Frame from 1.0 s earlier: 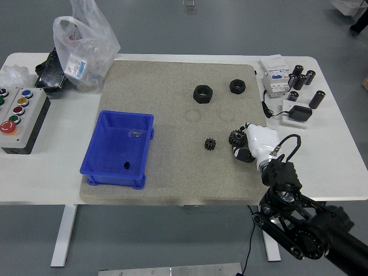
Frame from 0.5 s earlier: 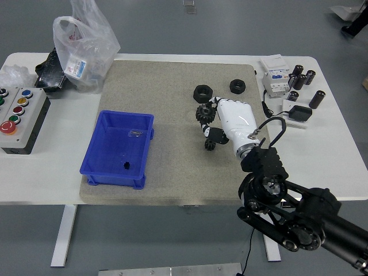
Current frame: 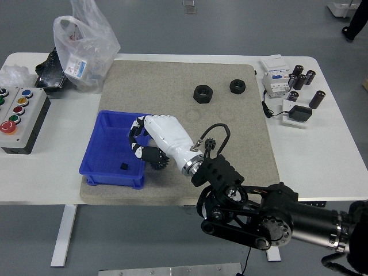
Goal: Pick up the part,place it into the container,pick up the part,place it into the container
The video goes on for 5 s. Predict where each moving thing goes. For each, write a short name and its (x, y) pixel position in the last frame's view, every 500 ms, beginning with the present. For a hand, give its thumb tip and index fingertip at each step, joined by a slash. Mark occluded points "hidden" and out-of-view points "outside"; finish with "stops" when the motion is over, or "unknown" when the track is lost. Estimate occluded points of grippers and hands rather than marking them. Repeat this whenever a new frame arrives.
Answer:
small black gear: (210, 144) (210, 144) hidden (210, 144) (210, 143) (197, 140) (133, 138) (119, 150) (122, 170) stops
white five-fingered robot hand: (132, 140)/(131, 136) (168, 134)/(163, 125) (195, 140)/(199, 106) (203, 154)/(209, 120) (208, 150)/(212, 137) (197, 146)/(198, 134) (135, 144)/(133, 131) (129, 143)/(128, 122) (161, 141)/(171, 106) (189, 154)/(204, 121) (171, 167)/(179, 130)

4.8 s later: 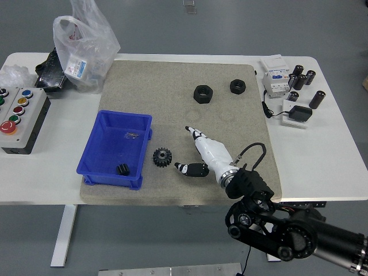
large black gear: (162, 158) (162, 158) (161, 161) (162, 153) (149, 133) (133, 141) (130, 137) (128, 131) stops
white five-fingered robot hand: (175, 164)/(186, 128) (165, 171)/(168, 133) (158, 174)/(159, 143) (159, 161)/(164, 142) (146, 142)/(150, 122) (132, 151)/(130, 122) (143, 135)/(144, 97) (192, 106)/(203, 73) (258, 97)/(277, 73) (286, 109)/(311, 78) (290, 99)/(309, 74)

